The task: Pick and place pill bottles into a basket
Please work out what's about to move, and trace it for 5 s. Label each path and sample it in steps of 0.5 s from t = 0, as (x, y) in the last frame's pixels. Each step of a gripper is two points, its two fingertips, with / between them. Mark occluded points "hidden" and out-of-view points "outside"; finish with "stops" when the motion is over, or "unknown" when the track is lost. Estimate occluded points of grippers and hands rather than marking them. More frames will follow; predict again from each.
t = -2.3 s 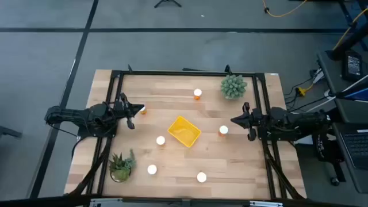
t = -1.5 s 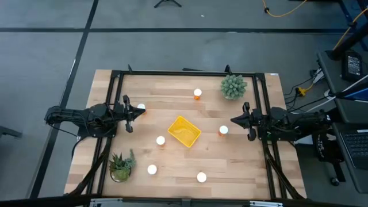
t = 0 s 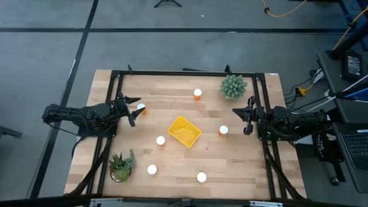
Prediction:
robot's left gripper: (141, 99)/(145, 108) (142, 105)/(146, 113) (138, 109)/(143, 117) (137, 115)/(143, 122) (135, 111)/(141, 117) (134, 111)/(142, 117) (135, 109)/(144, 114) (137, 107)/(146, 111) (140, 106)/(148, 110) stops

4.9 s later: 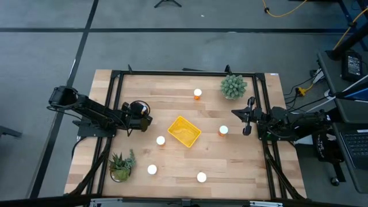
orange pill bottle with white cap: (144, 110) (150, 110) (152, 110) (156, 111) (161, 113) (166, 116) (179, 121) (181, 123) stops
robot's left gripper: (141, 106)/(147, 109) (147, 107)/(152, 112) (154, 106)/(158, 112) (157, 108)/(159, 115) (161, 111)/(163, 118) (170, 113)/(171, 120) (184, 118)/(184, 126) stops

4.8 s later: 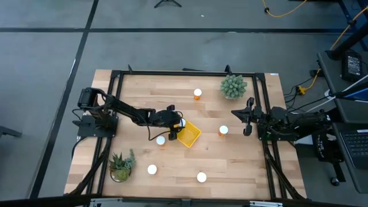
robot's left gripper: (184, 120)/(185, 127) (184, 120)/(184, 128) (184, 119)/(184, 127) (184, 119)/(184, 128) (185, 119)/(185, 128) (184, 117)/(184, 126) (175, 117)/(174, 121) (169, 118)/(169, 118) stops
robot's right gripper: (232, 112)/(232, 112) (232, 112)/(232, 112) (232, 112)/(232, 112) (232, 112)/(232, 112) (232, 112)/(232, 112) (232, 112)/(232, 112) (230, 116)/(230, 116) (227, 123)/(227, 123) (224, 129)/(224, 128) (226, 132)/(226, 127) (230, 134)/(232, 123)

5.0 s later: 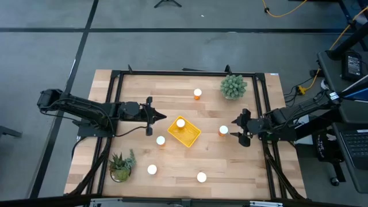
orange pill bottle with white cap: (223, 131) (223, 131) (223, 131) (223, 131) (223, 131) (223, 131) (223, 131) (222, 132) (221, 131) (218, 127) (209, 129)
robot's right gripper: (230, 134)/(232, 123) (229, 135)/(231, 124) (226, 135)/(229, 125) (223, 137)/(226, 126) (221, 136)/(224, 126) (220, 136)/(223, 126) (221, 135)/(223, 127) (221, 135)/(223, 127) (219, 135)/(221, 127) (216, 131)/(217, 123) (209, 134)/(209, 125)

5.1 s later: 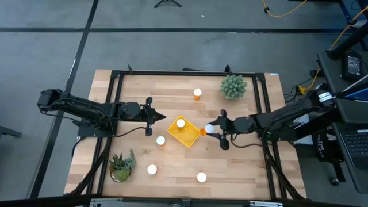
orange pill bottle with white cap: (207, 130) (199, 128) (191, 126) (189, 129) stops
robot's right gripper: (206, 134)/(207, 125) (195, 131)/(194, 123) (190, 131)/(190, 122) stops

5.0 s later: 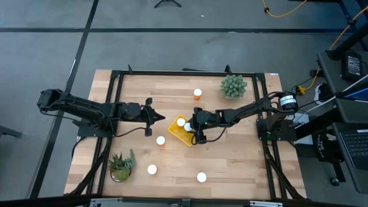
robot's right gripper: (188, 132)/(187, 123) (188, 131)/(188, 120) (188, 130)/(188, 119) (194, 127)/(193, 116) (202, 123)/(203, 112) (205, 113)/(208, 104) (202, 105)/(206, 97) (197, 100)/(201, 92) (197, 97)/(202, 90) (195, 97)/(199, 89) (193, 96)/(198, 88)

